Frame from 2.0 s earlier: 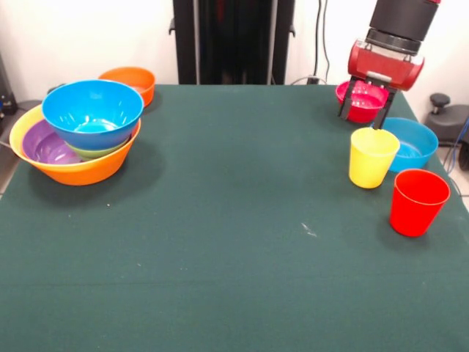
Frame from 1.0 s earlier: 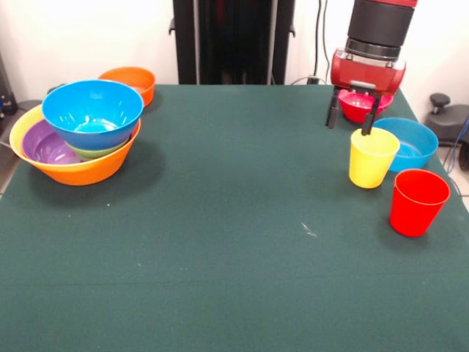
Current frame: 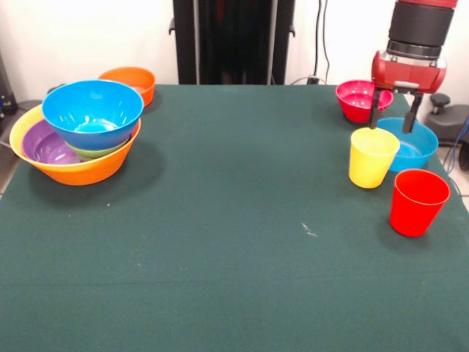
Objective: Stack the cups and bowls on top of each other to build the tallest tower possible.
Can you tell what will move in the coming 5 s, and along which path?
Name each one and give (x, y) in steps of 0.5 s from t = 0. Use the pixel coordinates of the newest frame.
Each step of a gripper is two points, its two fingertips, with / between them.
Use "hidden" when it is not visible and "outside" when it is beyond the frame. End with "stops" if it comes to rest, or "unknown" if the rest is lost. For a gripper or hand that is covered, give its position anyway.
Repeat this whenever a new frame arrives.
yellow cup: (372, 157) (372, 157) (363, 158) (361, 158) (374, 160) (374, 160) (373, 158) (369, 158) (369, 164) (366, 166) (356, 165)
gripper: (407, 134)/(381, 130) (403, 139)/(378, 135) (392, 142)/(366, 138) (387, 142)/(361, 138) (394, 140)/(368, 135) (400, 135)/(375, 130) (396, 135)/(372, 130) (386, 138)/(362, 132) (383, 148)/(361, 142) (386, 151)/(363, 144) (387, 150)/(364, 144)

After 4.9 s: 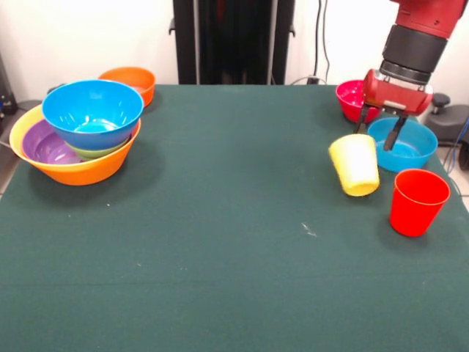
gripper: (386, 150)/(363, 144) (401, 147)/(375, 141) (412, 143)/(385, 137) (411, 145)/(384, 139) (410, 147)/(382, 141) (412, 152)/(384, 146) (419, 181)/(390, 173) (430, 213)/(399, 204) (433, 231)/(403, 221) (428, 233)/(398, 223) (429, 231)/(399, 221)

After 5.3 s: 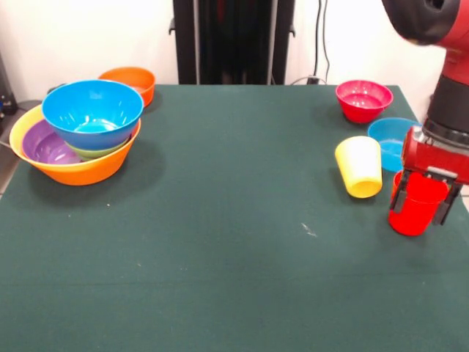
red cup: (417, 201) (417, 201) (417, 201) (417, 201) (417, 201) (417, 201) (417, 201) (417, 201) (412, 200) (405, 197) (408, 194)
gripper: (434, 227)/(403, 217) (445, 182)/(411, 172) (457, 151)/(419, 142) (453, 157)/(417, 147) (440, 170)/(408, 162) (424, 180)/(393, 173) (418, 180)/(388, 172) (412, 180)/(383, 172) (386, 194)/(358, 185) (373, 202)/(346, 192) (380, 203)/(353, 194)

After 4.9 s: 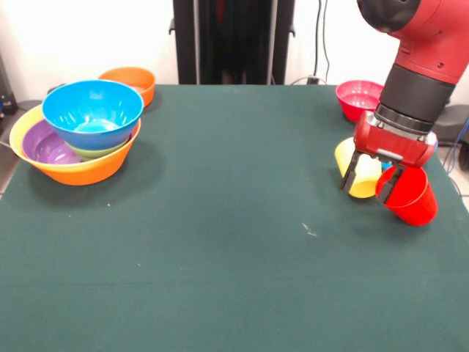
red cup: (407, 194) (412, 192) (419, 191) (430, 190) (436, 190) (437, 191) (437, 191) (437, 191) (437, 191) (437, 189) (433, 183)
gripper: (379, 203)/(352, 194) (385, 202)/(358, 193) (392, 201)/(365, 192) (421, 179)/(391, 170) (449, 154)/(416, 145) (455, 153)/(422, 144) (451, 159)/(419, 151) (447, 169)/(416, 161) (452, 174)/(424, 167) (435, 176)/(409, 169) (420, 178)/(396, 171)

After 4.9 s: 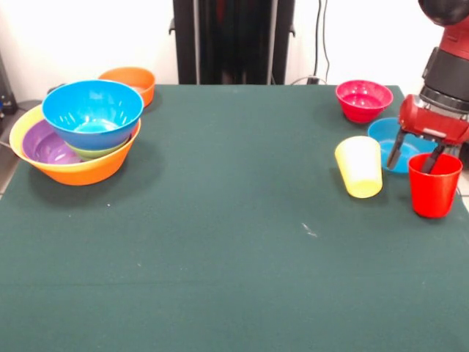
red cup: (435, 185) (426, 177) (424, 178) (428, 182) (429, 187) (419, 169) (395, 144) (363, 125) (366, 118) (328, 116) (317, 109)
gripper: (424, 178)/(399, 171) (409, 180)/(385, 172) (403, 178)/(391, 174) (407, 176)/(402, 175) (411, 174)/(408, 173) (414, 157)/(414, 157) (375, 124)/(375, 124) (341, 105)/(341, 105) (346, 101)/(346, 101) (309, 99)/(309, 99) (289, 93)/(289, 93)

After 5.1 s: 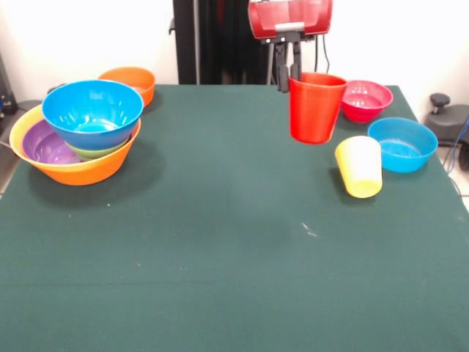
red cup: (316, 107) (308, 94) (275, 64) (241, 44) (217, 47) (191, 64) (171, 80) (167, 87) (163, 60) (159, 39) (157, 34)
gripper: (293, 91)/(293, 91) (289, 78)/(289, 78) (249, 45)/(249, 45) (209, 19)/(209, 19) (191, 27)/(191, 27) (166, 46)/(166, 46) (146, 64)/(146, 64) (145, 74)/(145, 74) (144, 53)/(144, 53) (127, 6)/(127, 6) (131, 13)/(131, 13)

